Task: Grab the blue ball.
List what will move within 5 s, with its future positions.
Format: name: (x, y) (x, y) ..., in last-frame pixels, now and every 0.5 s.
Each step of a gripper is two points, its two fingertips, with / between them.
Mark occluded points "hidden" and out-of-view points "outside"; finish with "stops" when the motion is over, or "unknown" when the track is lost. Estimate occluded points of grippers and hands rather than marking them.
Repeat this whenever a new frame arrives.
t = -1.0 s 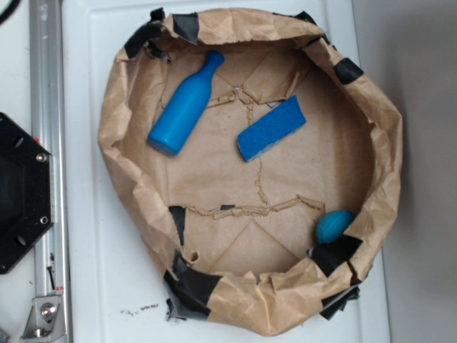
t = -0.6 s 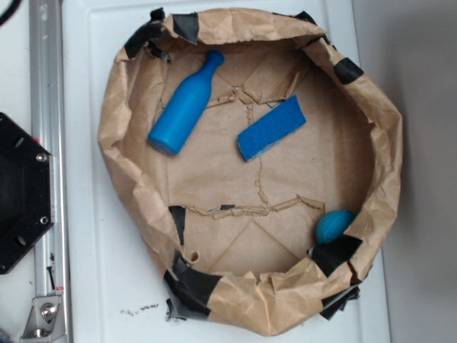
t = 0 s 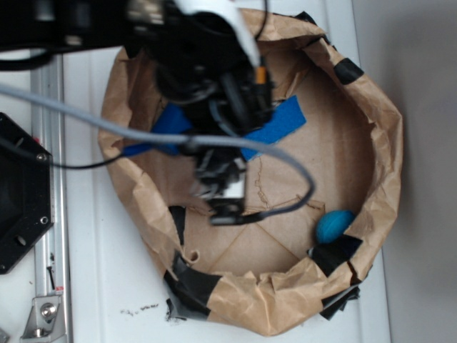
blue ball: (336, 228) (333, 232) (334, 234) (326, 240) (268, 275) (242, 276) (240, 283) (240, 283) (233, 287) (224, 288) hidden
robot's right gripper: (228, 104)/(227, 173) (313, 162)/(290, 224) (333, 217)/(306, 268) (308, 220)/(296, 247) (259, 172)/(252, 192) (282, 159)/(259, 198) (261, 148)/(263, 214) (242, 190)/(287, 240) (203, 254)/(259, 283) (199, 271)/(234, 284) (208, 271)/(225, 278)

